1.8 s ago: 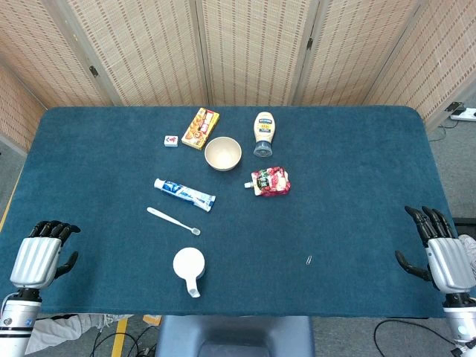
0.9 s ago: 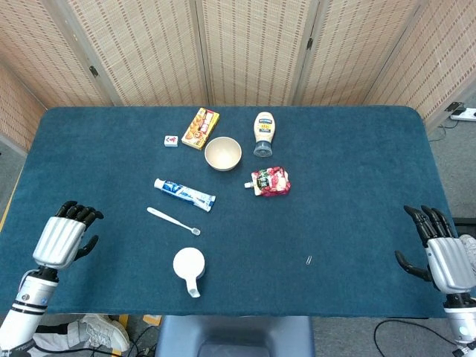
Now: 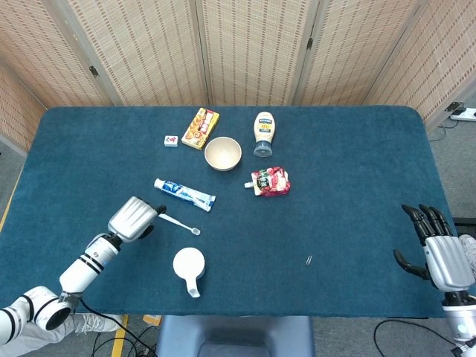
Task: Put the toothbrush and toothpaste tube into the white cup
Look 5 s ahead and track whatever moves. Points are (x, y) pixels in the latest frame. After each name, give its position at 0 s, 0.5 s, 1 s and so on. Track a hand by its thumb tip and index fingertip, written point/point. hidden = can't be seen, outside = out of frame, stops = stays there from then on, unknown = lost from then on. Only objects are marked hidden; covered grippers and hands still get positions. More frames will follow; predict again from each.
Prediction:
white toothbrush: (174, 221) (174, 221) (174, 221) (174, 221) (173, 222) (165, 217) (158, 216) (165, 245) (177, 261) (185, 262) (192, 264)
left robot hand: (152, 227)/(165, 208) (165, 225)/(178, 208) (170, 224)/(183, 209) (170, 223)/(182, 210) (170, 223)/(180, 212) (164, 220)/(169, 210) (161, 220)/(162, 210) (169, 249)/(171, 239) (176, 271)/(181, 260) (182, 269)/(186, 259) (177, 255)/(185, 235)
right robot hand: (394, 250)/(402, 205) (397, 251)/(406, 206) (399, 252)/(409, 206) stops

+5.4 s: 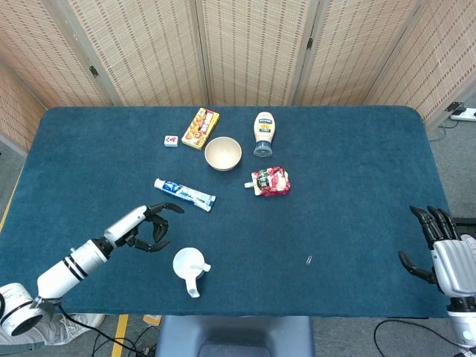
blue and white toothpaste tube: (185, 194) (185, 194) (185, 194) (183, 199) (180, 205) (181, 205) (181, 205) (170, 202) (158, 210) (164, 238) (178, 257)
left robot hand: (170, 242)/(184, 211) (161, 210)/(169, 187) (169, 202)/(182, 176) (173, 207)/(187, 184) (174, 214)/(186, 197) (177, 216)/(190, 201) (180, 215)/(189, 201) (166, 212)/(172, 193) (154, 220)/(159, 197) (157, 248)/(169, 229) (172, 266)/(184, 248)

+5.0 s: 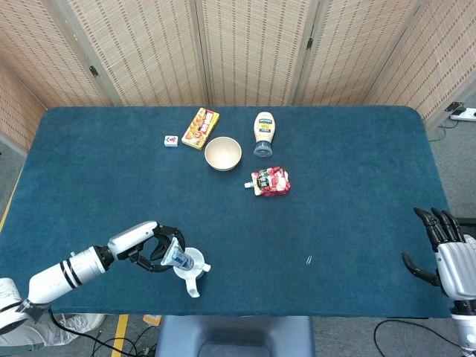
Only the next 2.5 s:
left robot hand: (172, 266)/(184, 248) (173, 269)/(184, 251) (172, 271)/(189, 242) (158, 252)/(175, 207) (116, 219)/(116, 179) (82, 246)/(75, 206)

